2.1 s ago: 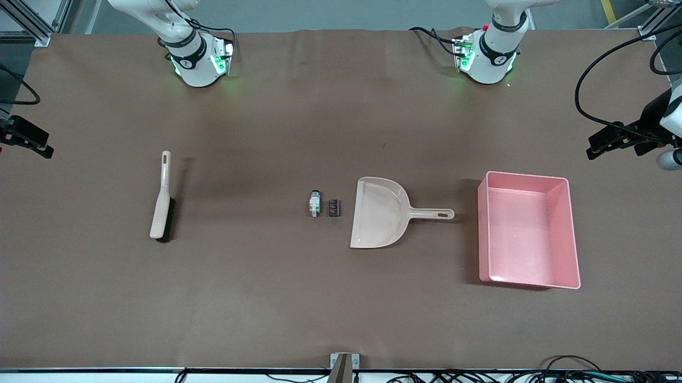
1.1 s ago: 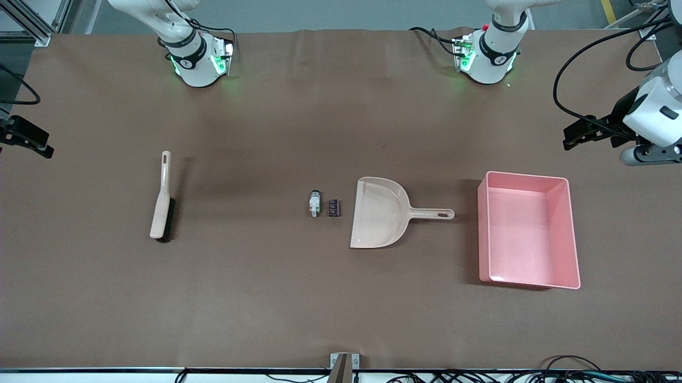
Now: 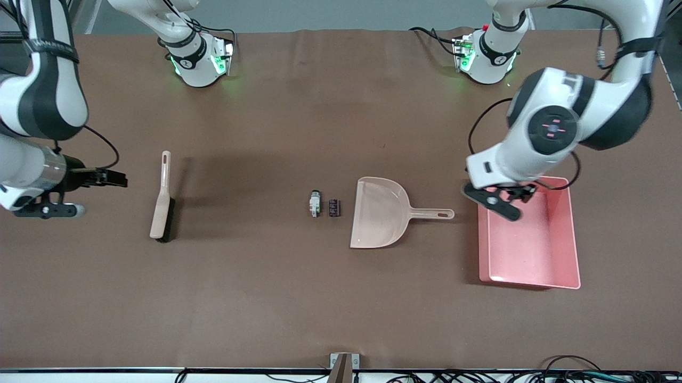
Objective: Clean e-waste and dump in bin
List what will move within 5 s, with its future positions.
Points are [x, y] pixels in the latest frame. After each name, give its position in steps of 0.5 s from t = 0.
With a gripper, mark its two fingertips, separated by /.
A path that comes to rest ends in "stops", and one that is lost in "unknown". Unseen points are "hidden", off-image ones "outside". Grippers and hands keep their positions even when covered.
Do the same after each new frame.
beige hand brush: [163, 201] [163, 201] [163, 201] [163, 201] [163, 201] [163, 201] [174, 201] [197, 201] [224, 196] [253, 189] [281, 187]
robot's left gripper: [476, 179]/[509, 197] [478, 187]/[495, 214] [478, 199]/[485, 226] [460, 198]/[464, 225] [443, 193]/[447, 220] [428, 196]/[431, 223] [421, 199]/[423, 226] [420, 205]/[422, 229] [415, 204]/[416, 226] [415, 209]/[417, 224] [416, 212]/[417, 222]
robot's right gripper: [90, 183]/[124, 183] [125, 188]/[154, 189] [137, 187]/[164, 188] [145, 190]/[172, 191] [154, 191]/[170, 191] [161, 191]/[169, 191] [173, 191]/[181, 190] [193, 193]/[202, 193] [220, 187]/[228, 188] [252, 179]/[260, 179] [278, 180]/[286, 180]

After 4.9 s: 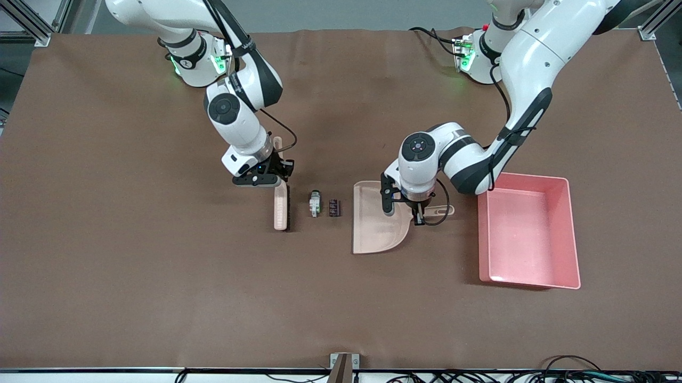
beige hand brush: [280, 187] [284, 186] [299, 177] [307, 179] [319, 184] [330, 189] [338, 191] [346, 191] [357, 189] [360, 189] [343, 197]
white and green push-button switch: [314, 203] [314, 203] [314, 203] [314, 203] [323, 208] [335, 212] [343, 215] [352, 215] [363, 214] [368, 218] [368, 226]
black capacitor: [335, 207] [335, 207] [335, 207] [335, 207] [337, 207] [348, 207] [353, 207] [361, 206] [372, 206] hidden [375, 213]
robot's right gripper: [278, 180]/[286, 179] [283, 177]/[290, 177] [298, 167]/[305, 168] [308, 170]/[315, 171] [322, 174]/[329, 176] [332, 181]/[339, 183] [339, 182]/[346, 184] [346, 182]/[354, 183] [358, 179]/[366, 180] [364, 177]/[372, 177] [350, 186]/[358, 186]

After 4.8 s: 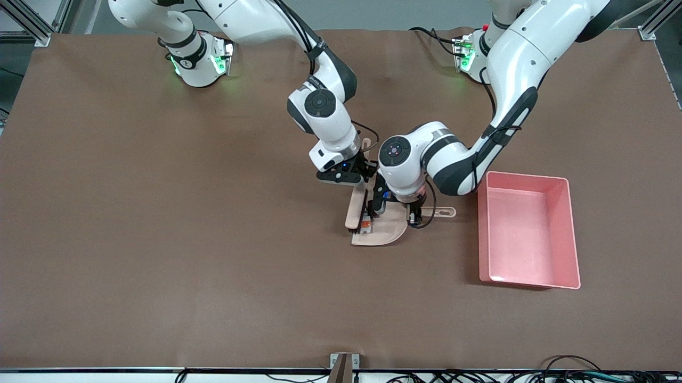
beige hand brush: [358, 189] [319, 209] [261, 232] [188, 246] [146, 243] [145, 239] [152, 237] [156, 229] [159, 218] [162, 211] [162, 211]
beige dustpan: [389, 211] [395, 222] [397, 233] [401, 234] [433, 225] [504, 211] [552, 202] [563, 199] [567, 195] [567, 191] [501, 193]
white and green push-button switch: [367, 221] [372, 235] [372, 247] [376, 250] [406, 243] [475, 231] [530, 226] [532, 230] [517, 235] [497, 241] [492, 243]
black capacitor: [373, 209] [377, 221] [377, 232] [382, 233] [411, 225] [478, 213] [534, 204] [543, 210] [536, 222] [515, 234] [507, 226]
robot's left gripper: [419, 210]/[419, 220] [425, 215]/[426, 225] [431, 229]/[434, 239] [430, 227]/[432, 238] [464, 219]/[466, 231] [541, 206]/[544, 218] [595, 192]/[599, 203] [588, 186]/[593, 196] [597, 178]/[602, 189] [609, 173]/[614, 184] [557, 180]/[561, 191]
robot's right gripper: [358, 180]/[366, 180] [327, 196]/[336, 197] [258, 223]/[267, 225] [186, 235]/[195, 236] [143, 230]/[151, 231] [144, 227]/[152, 228] [153, 226]/[161, 227] [156, 223]/[164, 223] [158, 206]/[165, 207] [162, 200]/[170, 201] [156, 199]/[173, 201]

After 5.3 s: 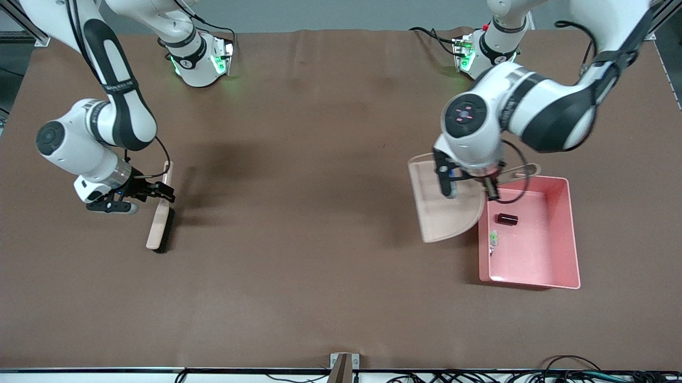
beige dustpan: [454, 195] [410, 214] [392, 219] stops
robot's left gripper: [492, 179]/[495, 190] [431, 215]/[432, 226] [420, 216]/[420, 226] [418, 217]/[418, 228] [444, 210]/[450, 239] [485, 198]/[516, 220] [555, 193]/[596, 202] [626, 139]/[676, 141] [601, 171]/[646, 172] [560, 192]/[604, 194] [560, 187]/[604, 188]
robot's right gripper: [146, 199]/[172, 200] [109, 195]/[139, 193] [67, 177]/[102, 174] [35, 163]/[74, 162] [23, 150]/[65, 151] outside/[42, 144] outside/[40, 142] outside/[40, 143] outside/[44, 144] stops

